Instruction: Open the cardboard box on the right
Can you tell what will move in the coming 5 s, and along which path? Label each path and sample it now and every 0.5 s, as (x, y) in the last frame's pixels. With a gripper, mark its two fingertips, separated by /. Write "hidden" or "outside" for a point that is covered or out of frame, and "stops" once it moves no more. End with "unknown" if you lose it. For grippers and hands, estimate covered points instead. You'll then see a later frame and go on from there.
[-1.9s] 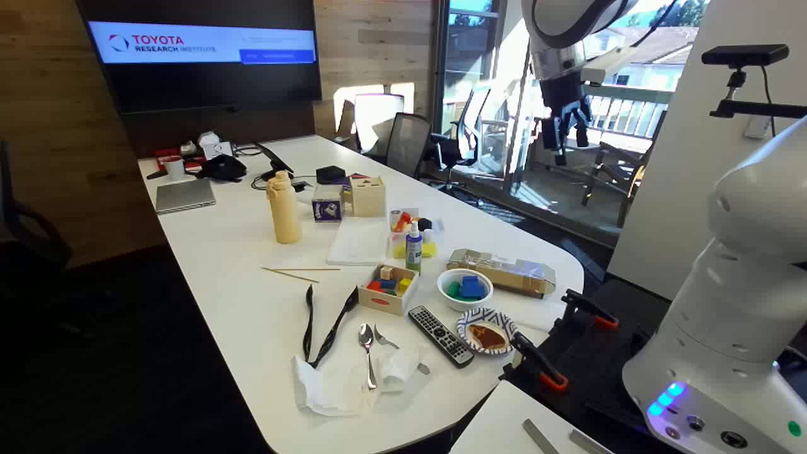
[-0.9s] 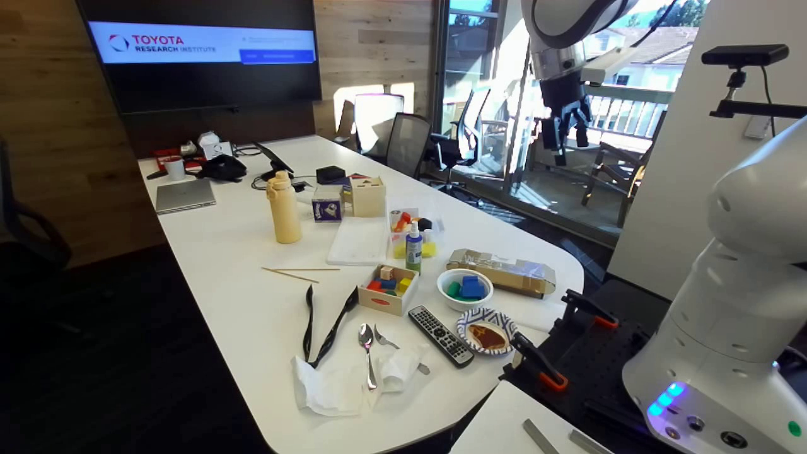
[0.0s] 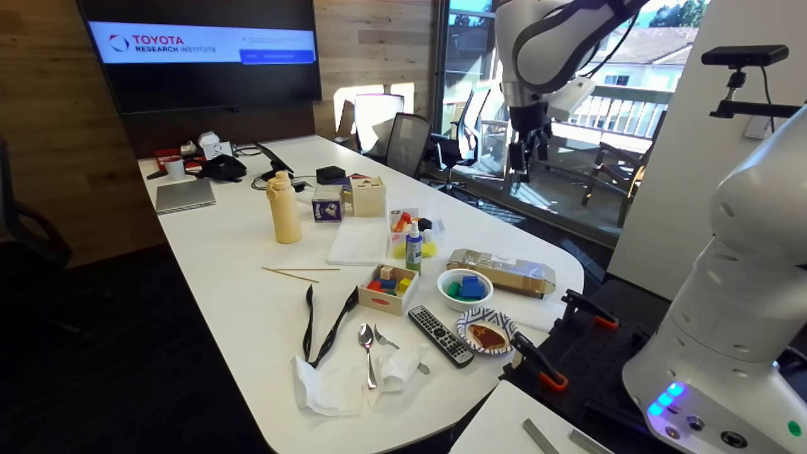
gripper: (541, 160)/(526, 181) (518, 204)/(506, 226) (526, 235)/(514, 256) (531, 258)/(519, 280) (528, 270)/(516, 292) (522, 271)/(509, 294) (521, 272)/(509, 292) (520, 275)/(514, 286) (519, 276)/(517, 278) (518, 271)/(518, 271) (523, 269)/(517, 278)

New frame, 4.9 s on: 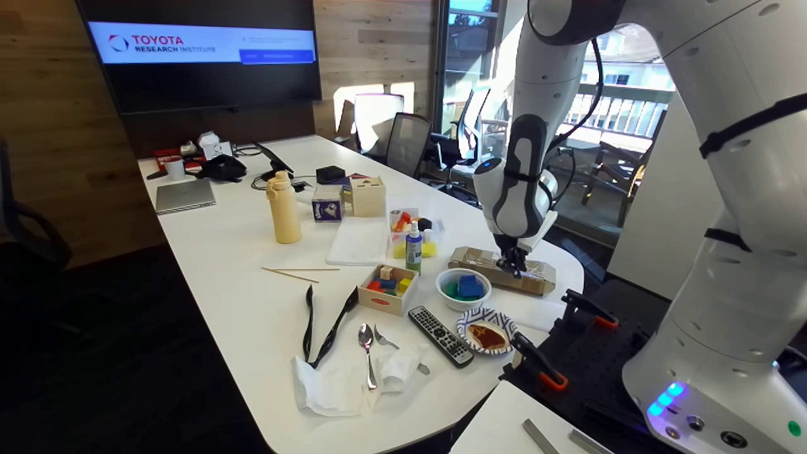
gripper: (522, 270)/(517, 277) (519, 264)/(508, 284) (510, 263)/(497, 287) (509, 259)/(496, 282) (510, 261)/(497, 284) (509, 264)/(498, 283) (508, 266)/(500, 281) (508, 265)/(500, 277) (511, 258)/(504, 268) (514, 253)/(505, 261) (515, 237)/(505, 244)

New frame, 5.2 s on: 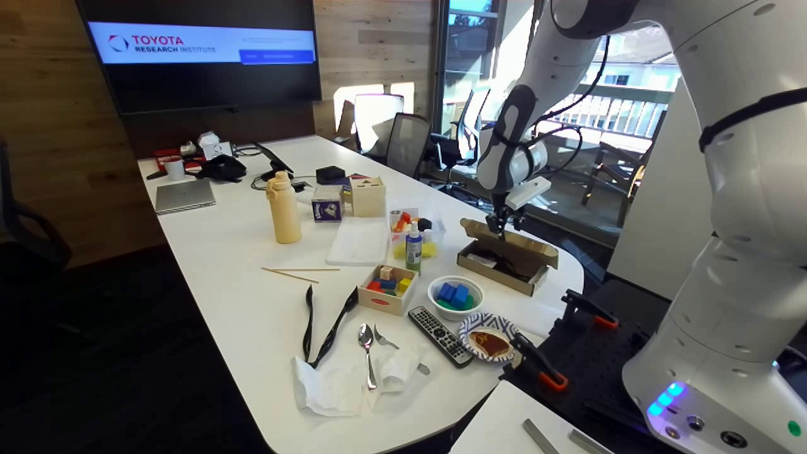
gripper: (517, 230)/(503, 239) (525, 216)/(503, 229) (522, 224)/(500, 238) (511, 249)/(491, 267) (504, 252)/(485, 273) (505, 256)/(487, 277) (505, 253)/(488, 274) (504, 247)/(486, 268) (510, 239)/(491, 258) (518, 228)/(497, 246) (524, 215)/(502, 232)

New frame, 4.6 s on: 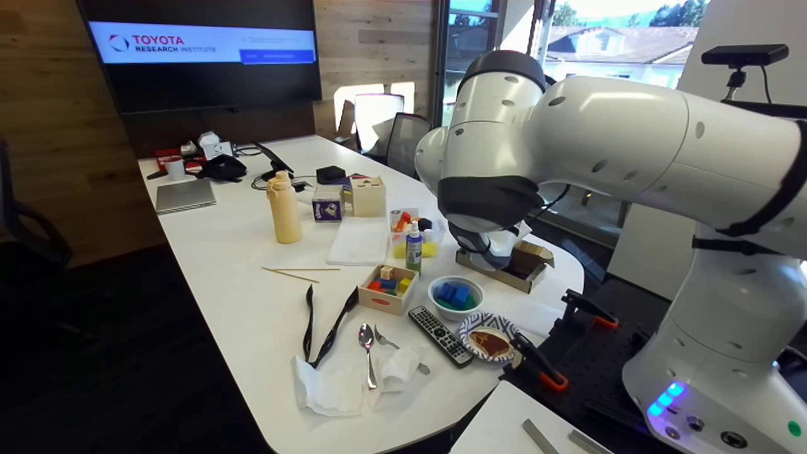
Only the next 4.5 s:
gripper: (519, 225)/(498, 243) (525, 212)/(503, 229) (531, 205)/(508, 221) (535, 203)/(512, 217) (540, 202)/(517, 215) (546, 208)/(523, 221) (548, 224)/(525, 236) (547, 236)/(524, 248) stops

